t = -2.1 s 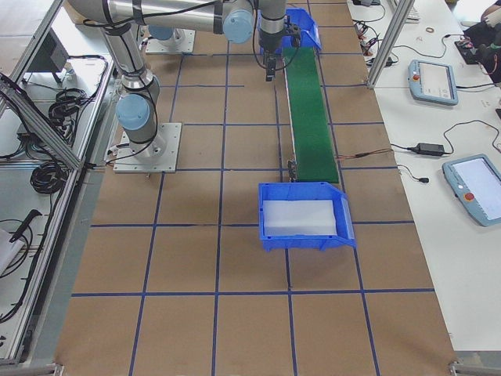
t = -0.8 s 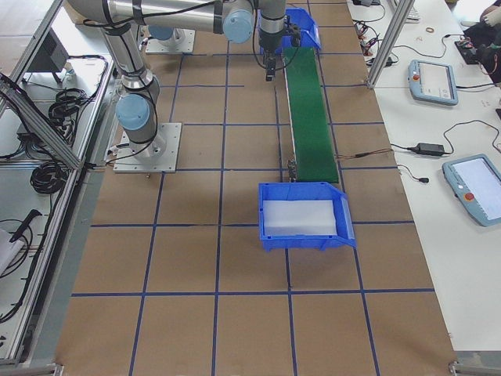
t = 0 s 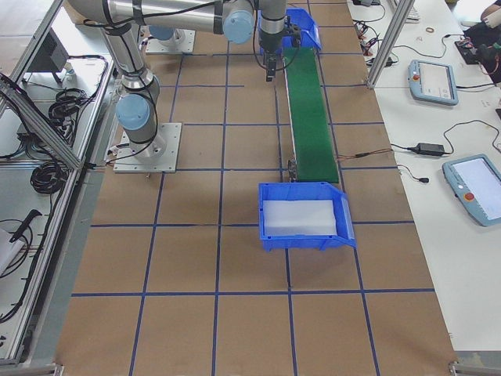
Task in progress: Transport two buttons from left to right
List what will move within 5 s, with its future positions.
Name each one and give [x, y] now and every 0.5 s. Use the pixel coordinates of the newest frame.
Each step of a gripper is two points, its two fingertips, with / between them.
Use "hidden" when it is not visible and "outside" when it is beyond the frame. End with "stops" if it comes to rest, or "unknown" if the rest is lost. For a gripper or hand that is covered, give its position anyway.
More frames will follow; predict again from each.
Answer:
robot's left gripper: outside outside/[279, 0] [278, 9]/[279, 17] [276, 20]/[277, 27] [277, 28]/[278, 35] [278, 33]/[279, 38] [281, 27]/[282, 30] [284, 11]/[285, 14] [290, 20]/[291, 23] [291, 38]/[292, 42] [294, 48]/[295, 52]

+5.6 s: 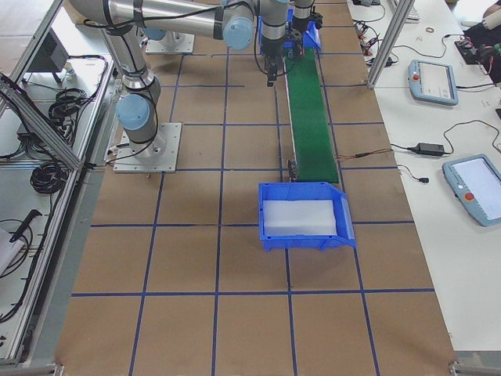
red push button: [296, 53] [297, 56] [298, 58] [298, 60] [298, 62] [299, 64] [299, 66] [300, 68] [300, 70] [300, 72] [301, 74]
robot's left gripper: [296, 50]/[296, 54] [296, 35]/[298, 45] [301, 16]/[303, 25] [301, 13]/[302, 21] [297, 20]/[298, 28] [293, 27]/[295, 36] [297, 31]/[299, 39] [297, 34]/[299, 40] [296, 31]/[297, 34] [293, 19]/[294, 22] [295, 15]/[296, 19]

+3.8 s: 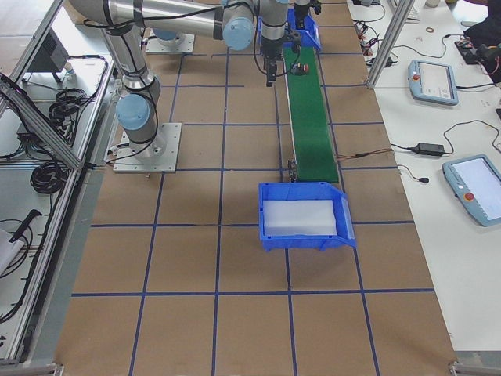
red push button: [300, 69] [300, 71] [300, 73] [301, 75] [301, 77] [301, 79] [302, 81] [302, 84] [302, 86] [303, 88] [303, 90]
robot's left gripper: [297, 34]/[298, 37] [295, 25]/[296, 28] [292, 14]/[293, 18] [297, 24]/[298, 27] [302, 40]/[303, 43] [303, 47]/[304, 50] [301, 48]/[302, 52] [300, 49]/[301, 53] [300, 48]/[301, 53] [300, 40]/[302, 49] [291, 15]/[293, 24]

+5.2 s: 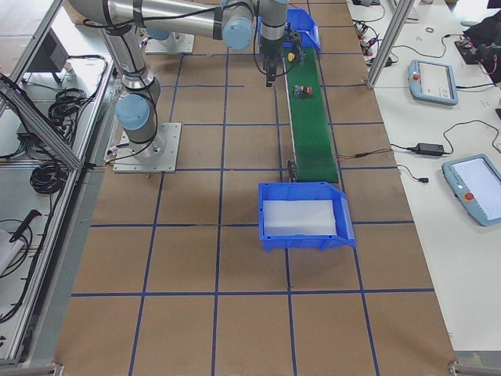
red push button: [303, 91] [303, 93] [303, 95] [304, 98] [304, 100] [304, 102] [305, 104] [306, 106] [307, 105] [308, 101] [310, 124]
robot's left gripper: outside/[284, 8] outside stops
robot's right gripper: [266, 70]/[269, 86] [267, 70]/[269, 85] [275, 73]/[278, 89] [291, 84]/[294, 100] [298, 91]/[300, 107] [303, 93]/[304, 109] [303, 94]/[303, 110] [303, 97]/[304, 113] [301, 105]/[301, 111] [302, 96]/[302, 102] [308, 115]/[310, 122]

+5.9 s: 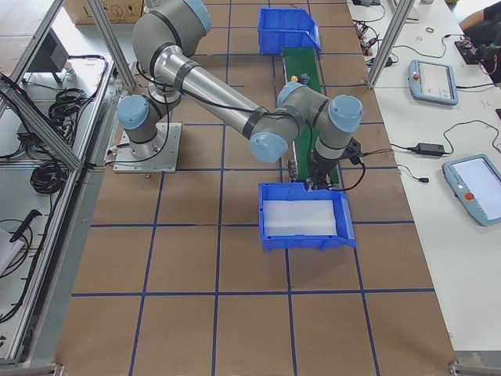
red push button: [315, 185] [310, 200] [304, 215] [301, 223] stops
yellow push button: [300, 80] [300, 82] [301, 84] [302, 85] [302, 87] [302, 89] [302, 92] [302, 94] [303, 96] [303, 99] [303, 101]
robot's right gripper: [311, 180]/[315, 188] [304, 203]/[308, 211] [298, 215]/[301, 223] [295, 218]/[296, 226] [294, 217]/[295, 226] [296, 211]/[297, 229] [300, 185]/[303, 208] [308, 129]/[312, 149] [308, 91]/[310, 108] [307, 81]/[307, 97] [308, 89]/[308, 103]

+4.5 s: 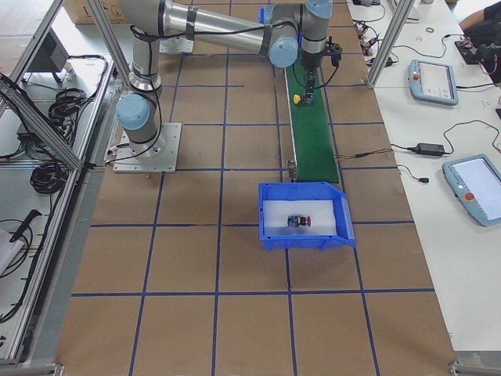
yellow push button: [303, 99] [303, 101] [303, 103] [304, 104] [305, 102] [306, 101] [305, 124] [306, 159] [311, 191] [313, 201] [314, 207]
robot's right gripper: [307, 81]/[307, 97] [308, 89]/[308, 103] [307, 94]/[306, 109] [304, 96]/[304, 111] [301, 100]/[301, 109] [304, 96]/[304, 101] [303, 115]/[305, 121] [302, 157]/[304, 164] [307, 190]/[310, 198] [313, 204]/[316, 211] [314, 208]/[317, 216]

